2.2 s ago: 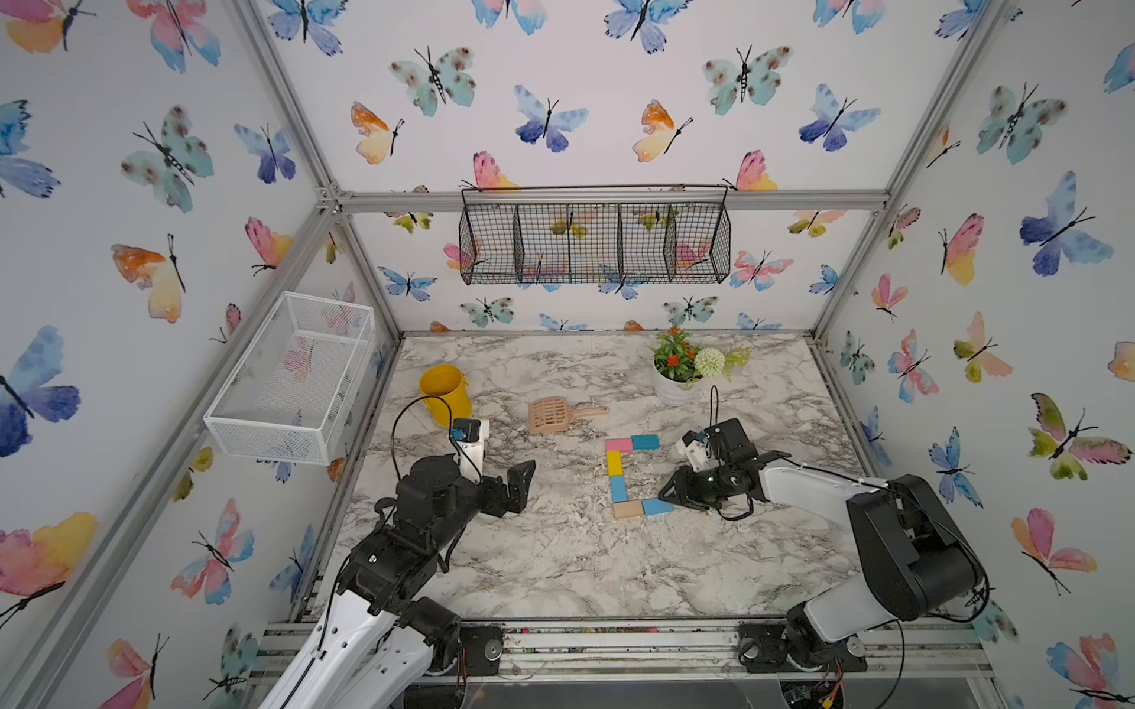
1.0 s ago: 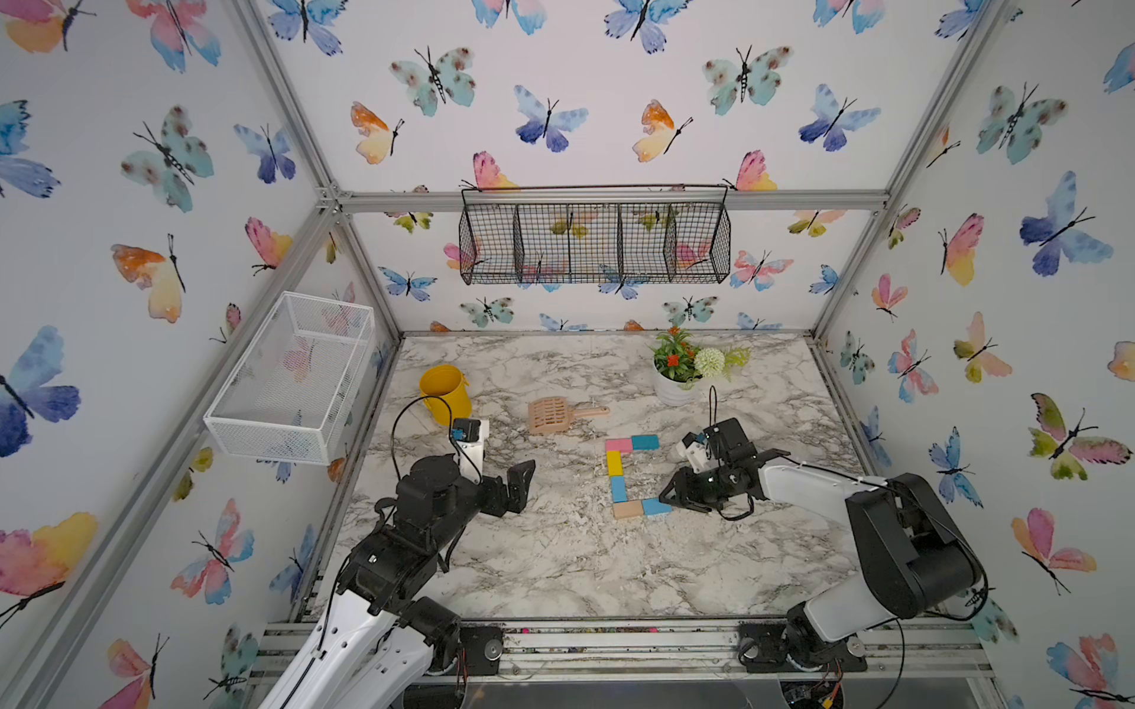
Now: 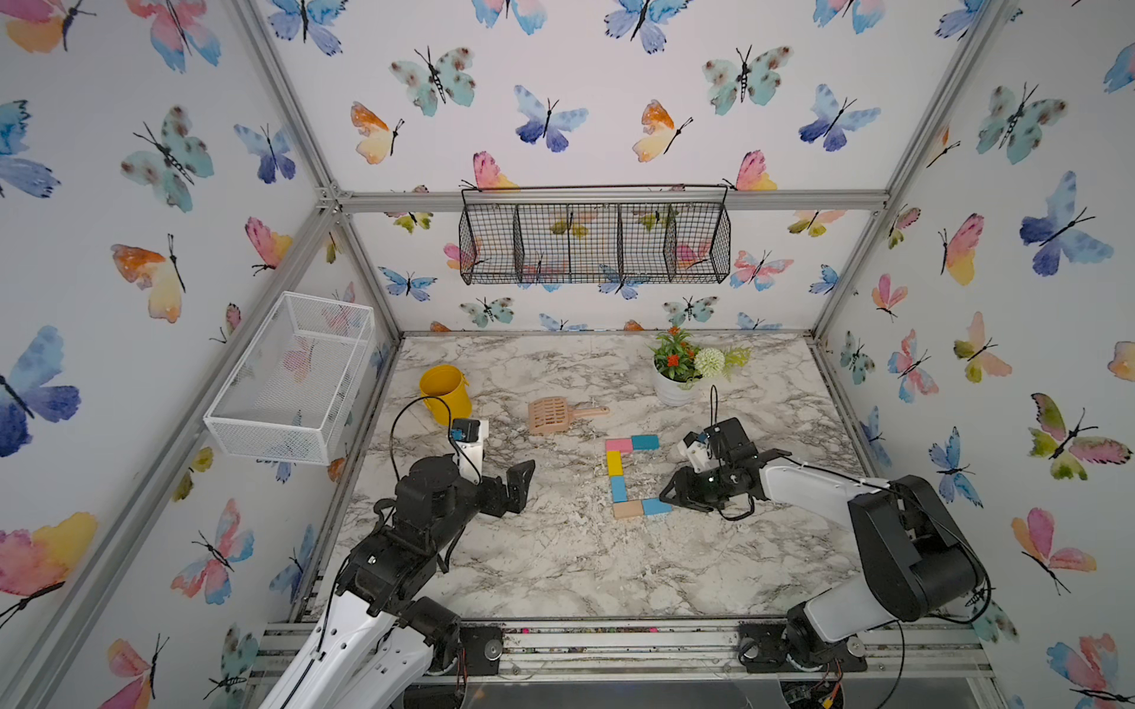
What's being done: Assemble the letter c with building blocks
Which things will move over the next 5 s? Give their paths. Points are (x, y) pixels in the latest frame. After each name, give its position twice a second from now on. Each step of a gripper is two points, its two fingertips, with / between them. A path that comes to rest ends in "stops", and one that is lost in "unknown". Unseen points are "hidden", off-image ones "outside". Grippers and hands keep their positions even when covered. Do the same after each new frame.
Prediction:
left gripper: (534, 461)/(479, 447) (534, 461)/(479, 447) (534, 461)/(479, 447) (534, 461)/(479, 447) (529, 457)/(472, 444) (489, 446)/(434, 442) (463, 439)/(413, 439) (466, 435)/(420, 437) stops
right gripper: (660, 500)/(660, 496) (658, 500)/(658, 496) (658, 500)/(658, 496) (659, 498)/(658, 495) (675, 465)/(675, 461) (708, 430)/(734, 427) (734, 433)/(779, 432) stops

